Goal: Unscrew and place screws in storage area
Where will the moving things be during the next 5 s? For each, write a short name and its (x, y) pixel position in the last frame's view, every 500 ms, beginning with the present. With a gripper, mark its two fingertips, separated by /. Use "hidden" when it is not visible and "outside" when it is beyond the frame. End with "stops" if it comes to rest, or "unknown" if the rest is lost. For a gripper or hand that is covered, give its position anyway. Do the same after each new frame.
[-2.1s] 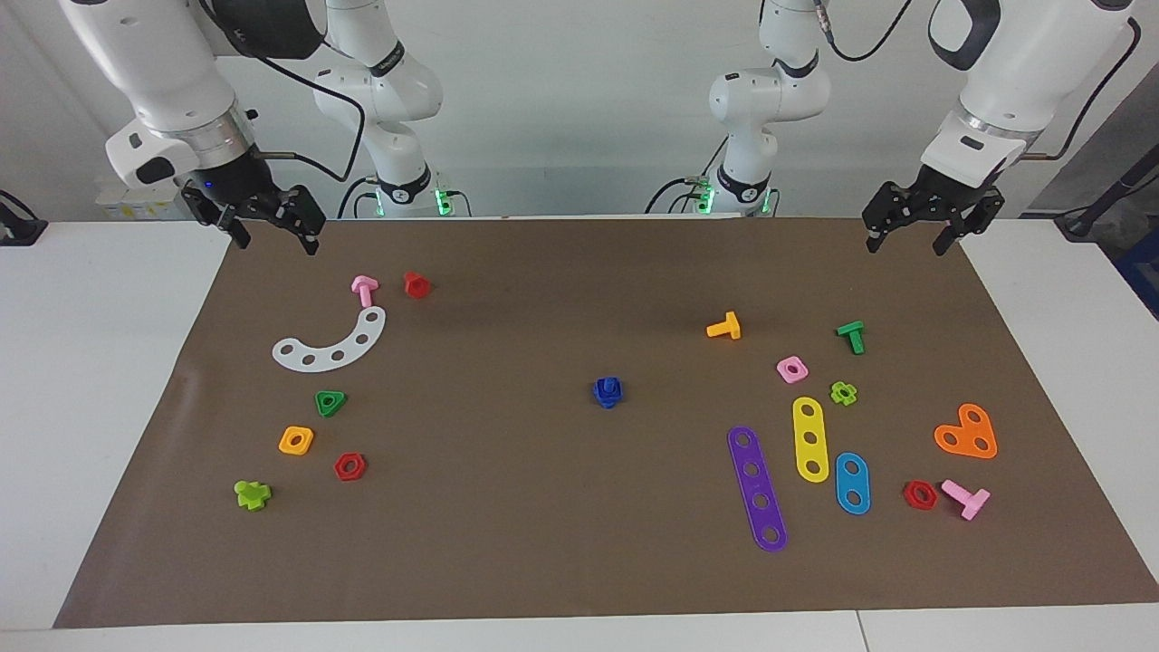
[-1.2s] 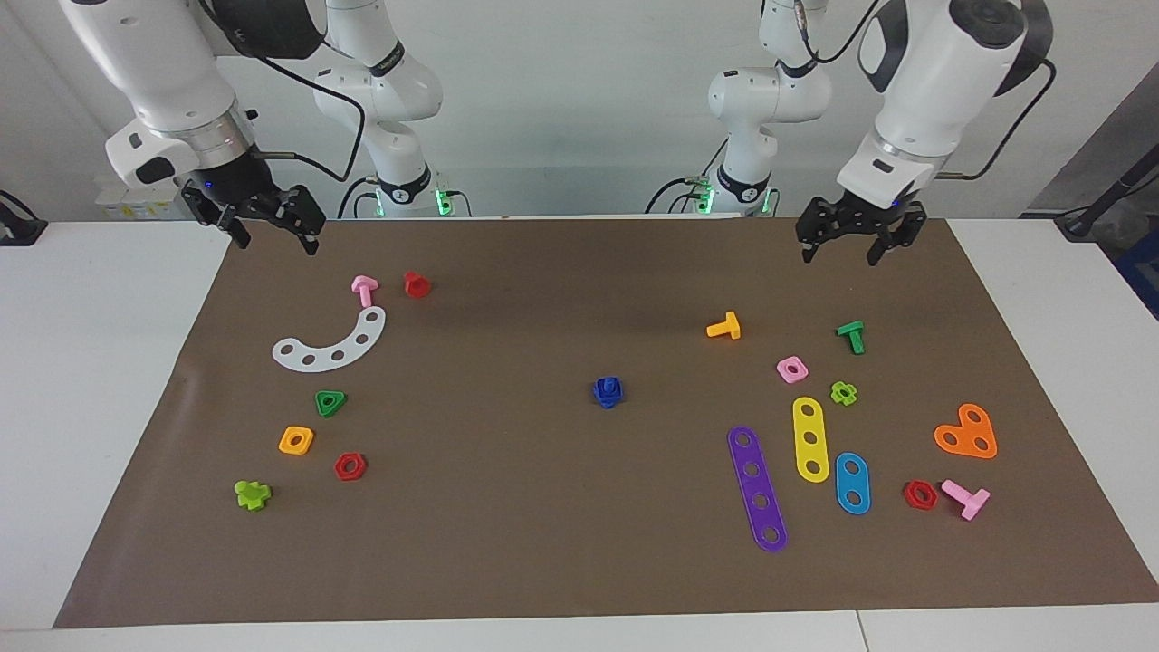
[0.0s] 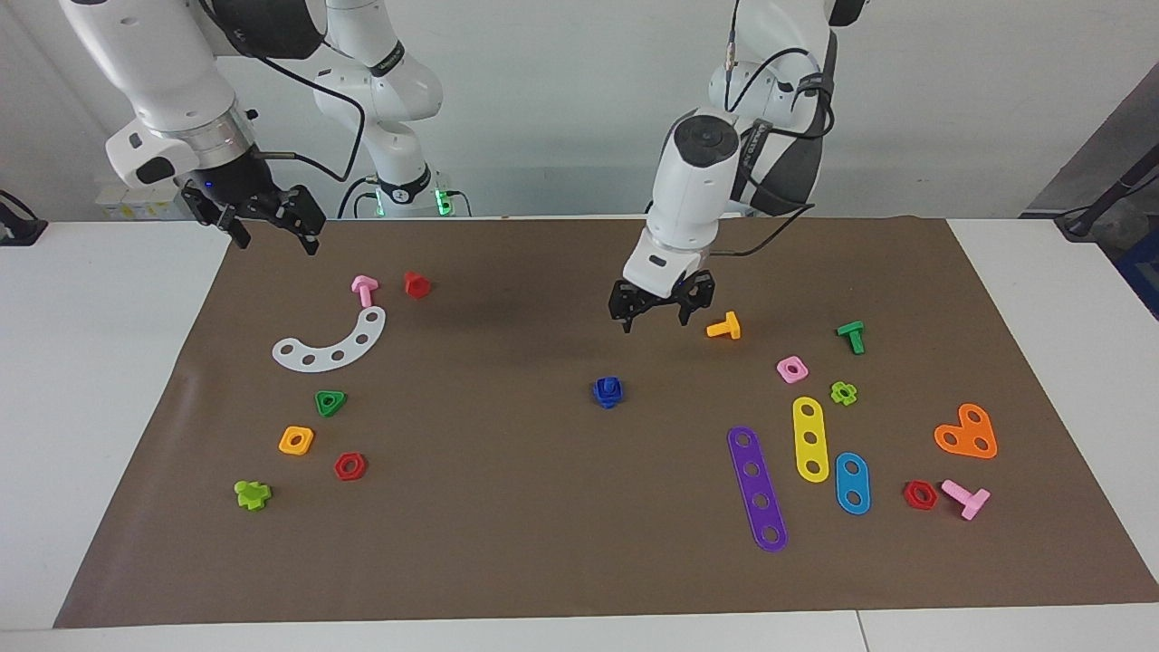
blue square nut: (608, 388) (608, 388) (608, 388) (608, 388) (608, 388) (608, 387) (609, 385) (612, 381) (614, 375) (661, 393) (736, 400)
robot's left gripper: (600, 375)/(648, 368) (589, 396)/(633, 391) (585, 387)/(626, 387) (589, 387)/(626, 387) (591, 386)/(624, 386) (592, 386)/(621, 386) (594, 386)/(619, 386) (596, 385)/(621, 385) (598, 372)/(624, 371) (683, 397)/(710, 398) (726, 392)/(752, 396)

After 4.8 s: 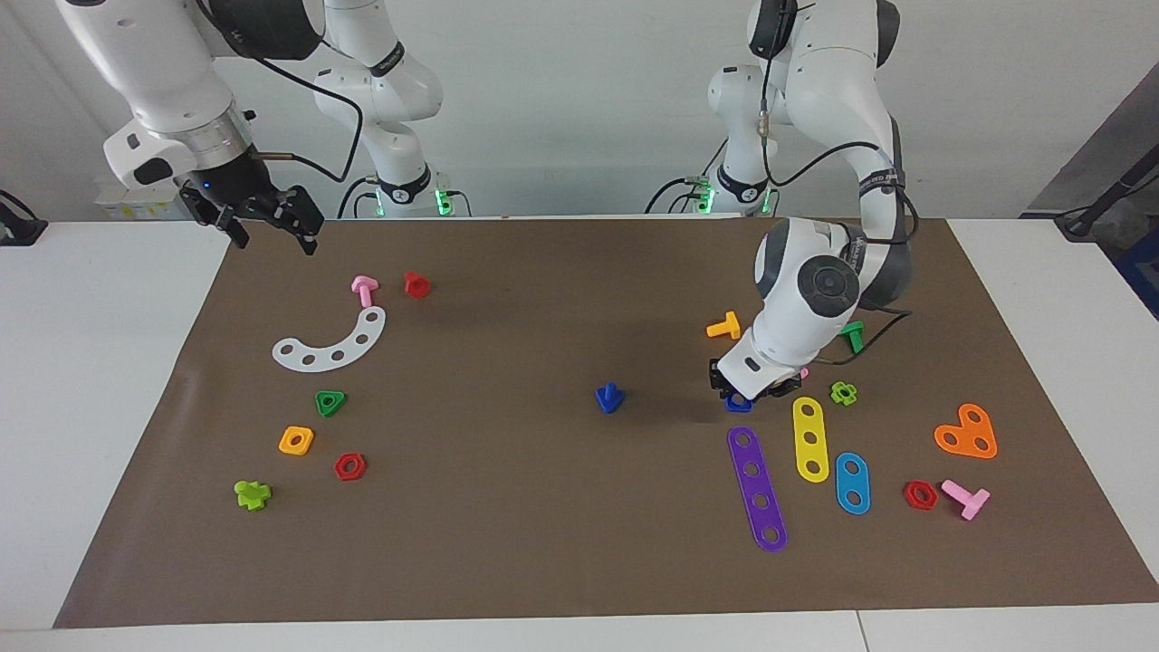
blue triangle-head screw: (608, 397) (608, 397) (608, 397) (608, 397) (608, 397) (608, 397) (608, 397) (608, 397) (608, 397) (608, 398) (569, 390)
robot's left gripper: (724, 392)/(750, 395) (727, 388)/(756, 394) (748, 373)/(799, 383) (826, 298)/(884, 303) (849, 252)/(909, 255) (858, 259)/(917, 260) (863, 267)/(921, 267) stops
robot's right gripper: (247, 244)/(311, 250) (315, 272)/(378, 275) (481, 338)/(537, 343) (573, 370)/(626, 372) (587, 394)/(627, 394) (596, 389)/(625, 388) (600, 393)/(622, 392) (600, 395)/(621, 394) (602, 395)/(619, 394) (603, 397)/(613, 396) (564, 387)/(576, 388)

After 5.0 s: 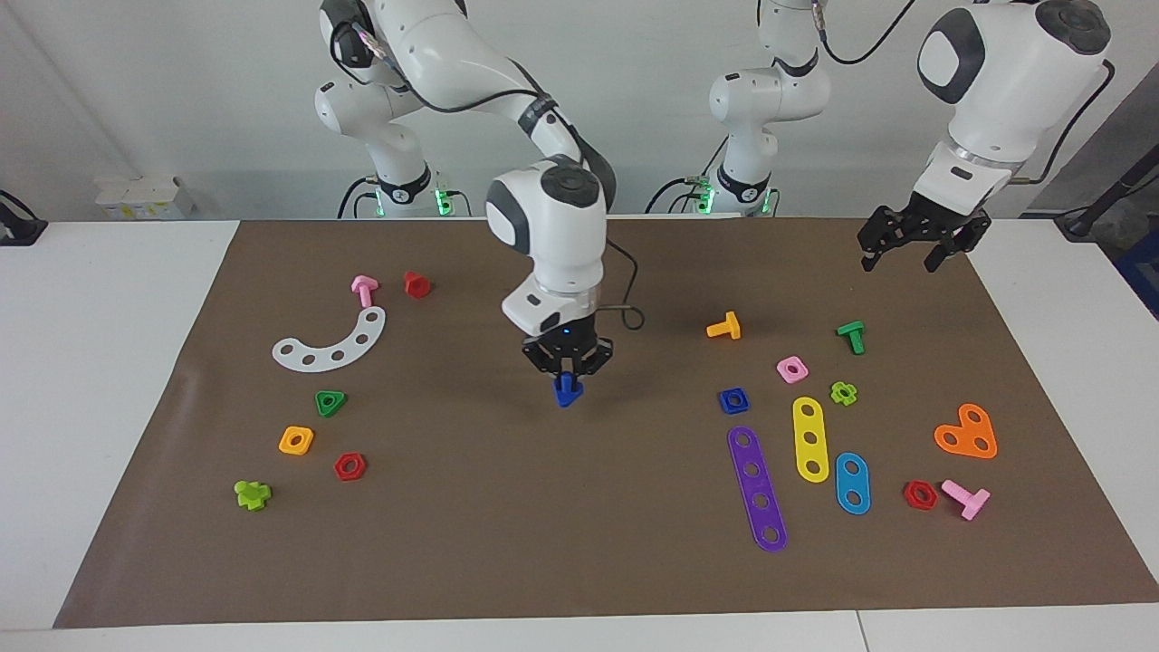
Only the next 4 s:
blue triangle-head screw: (567, 389) (417, 383) (376, 391) stops
robot's right gripper: (559, 386)/(571, 387) (406, 377)/(418, 378) (365, 388)/(376, 389) (370, 388)/(380, 388) (352, 391)/(389, 392) (302, 338)/(358, 342) (271, 247)/(334, 249) (255, 243)/(318, 247) (243, 228)/(310, 230)

